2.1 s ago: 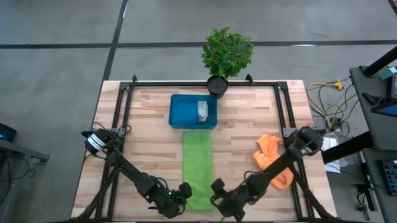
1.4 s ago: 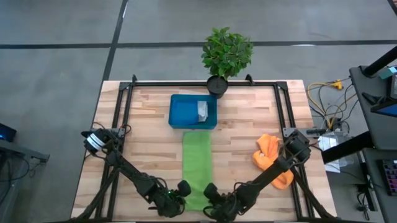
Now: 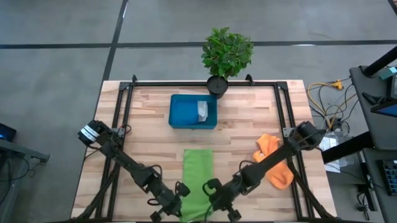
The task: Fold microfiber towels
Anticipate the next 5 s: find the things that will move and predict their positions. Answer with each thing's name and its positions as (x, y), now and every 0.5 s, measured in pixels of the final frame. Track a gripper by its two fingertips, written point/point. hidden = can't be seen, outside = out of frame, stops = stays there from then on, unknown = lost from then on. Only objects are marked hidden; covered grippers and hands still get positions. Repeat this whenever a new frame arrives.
green microfiber towel: (197, 186) (197, 185) (197, 183) (198, 178) (197, 173) (196, 169) (196, 163) stops
robot's left gripper: (179, 219)/(179, 219) (181, 204)/(181, 204) (185, 197)/(185, 197) (190, 182)/(190, 182) (191, 166)/(191, 166) (190, 162)/(190, 162) (189, 154)/(189, 154) (184, 154)/(184, 154) (185, 149)/(185, 149) (189, 143)/(189, 143) (191, 142)/(191, 142)
robot's right gripper: (214, 212)/(214, 212) (216, 197)/(216, 197) (212, 201)/(212, 200) (210, 194)/(210, 189) (205, 190)/(205, 182) (201, 188)/(201, 178) (200, 189)/(200, 180) (203, 163)/(205, 160) (201, 170)/(201, 170) stops

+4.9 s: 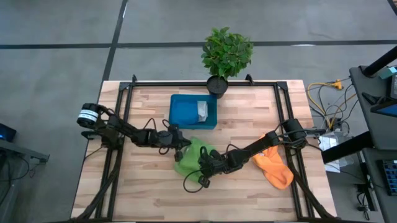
robot's left gripper: (191, 142)/(191, 142) (191, 139)/(192, 141) (189, 136)/(190, 141) (188, 137)/(189, 142) (192, 138)/(194, 144) (187, 135)/(189, 144) (178, 133)/(181, 141) (171, 136)/(175, 144) (170, 142)/(173, 149) (169, 144)/(172, 152) (169, 145)/(172, 153)
robot's right gripper: (200, 172)/(200, 171) (200, 172)/(200, 172) (204, 169)/(204, 169) (202, 169)/(202, 169) (209, 170)/(209, 169) (210, 171)/(210, 171) (190, 170)/(190, 169) (186, 175)/(187, 166) (186, 166)/(186, 160) (185, 161)/(185, 161) (196, 154)/(196, 154)

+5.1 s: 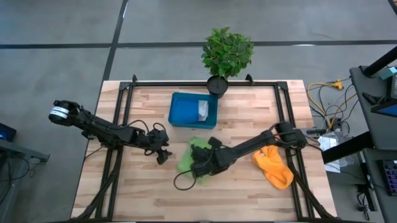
green microfiber towel: (197, 160) (201, 159) (202, 157) (203, 157) (203, 157) (204, 156) (206, 156) stops
robot's left gripper: (169, 145)/(172, 153) (169, 145)/(172, 153) (169, 146)/(172, 153) (183, 147)/(184, 155) (198, 163)/(199, 163) (199, 162)/(199, 162) (195, 160)/(195, 160) (190, 174)/(190, 174) (193, 167)/(188, 175) (194, 161)/(190, 170) (196, 165)/(193, 172)
robot's right gripper: (200, 152)/(200, 152) (212, 148)/(212, 148) (215, 146)/(215, 146) (220, 141)/(224, 138) (212, 146)/(212, 146) (214, 140)/(214, 140) (215, 163)/(215, 163) (215, 172)/(215, 171) (212, 182)/(210, 174) (213, 179)/(212, 171) (215, 176)/(215, 172)

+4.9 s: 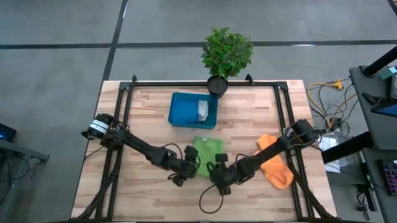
green microfiber towel: (208, 158) (208, 159) (208, 159) (209, 159) (208, 160) (208, 160) (208, 160) (208, 165) (208, 174) (208, 180) (205, 185)
robot's left gripper: (196, 164)/(192, 172) (193, 174)/(190, 181) (196, 167)/(194, 175) (195, 167)/(193, 172) (200, 174)/(199, 176) (200, 173)/(198, 180) (195, 174)/(193, 181) (194, 182)/(194, 182) (194, 191)/(194, 191) (196, 187)/(196, 187) (193, 193)/(193, 193)
robot's right gripper: (214, 176)/(214, 171) (214, 175)/(214, 173) (215, 175)/(214, 175) (215, 177)/(215, 176) (215, 177)/(215, 176) (215, 177)/(215, 176) (215, 178)/(215, 177) (216, 184)/(216, 183) (219, 198)/(218, 197) (219, 194)/(219, 193) (219, 201)/(219, 200)

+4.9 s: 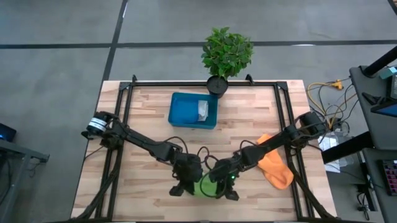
robot's left gripper: (192, 195)/(192, 195) (199, 183)/(199, 183) (198, 179)/(198, 179) (197, 178)/(197, 179) (196, 167)/(195, 173) (195, 172)/(193, 177) (195, 182)/(193, 187) (197, 184)/(194, 190) (194, 180)/(191, 190) (193, 178)/(191, 185) (193, 182)/(193, 182)
robot's right gripper: (219, 201)/(219, 201) (221, 193)/(221, 193) (219, 188)/(219, 187) (219, 184)/(218, 183) (215, 176)/(215, 172) (216, 175)/(215, 171) (218, 197)/(216, 191) (214, 196)/(212, 182) (217, 195)/(215, 181) (217, 190)/(216, 178) (217, 182)/(217, 181)

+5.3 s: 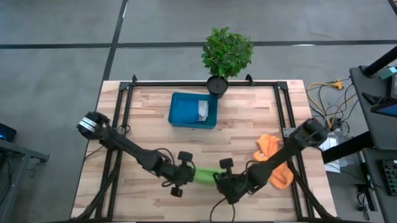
green microfiber towel: (205, 177) (205, 163) (204, 151) (198, 132) (191, 108) (187, 96) (186, 100) (188, 108) (189, 113) (189, 113) (191, 100)
robot's left gripper: (194, 178)/(194, 179) (195, 164)/(195, 164) (195, 155)/(195, 156) (187, 131)/(187, 132) (179, 104)/(179, 104) (176, 86)/(176, 86) (175, 100)/(175, 101) (178, 109)/(178, 109) (180, 124)/(180, 124) (180, 116)/(180, 116) (182, 100)/(182, 100)
robot's right gripper: (217, 180)/(217, 180) (217, 167)/(217, 166) (219, 151)/(219, 151) (210, 132)/(210, 131) (202, 109)/(202, 109) (199, 89)/(199, 88) (200, 98)/(200, 98) (202, 108)/(202, 107) (201, 122)/(201, 121) (202, 115)/(202, 114) (204, 105)/(204, 105)

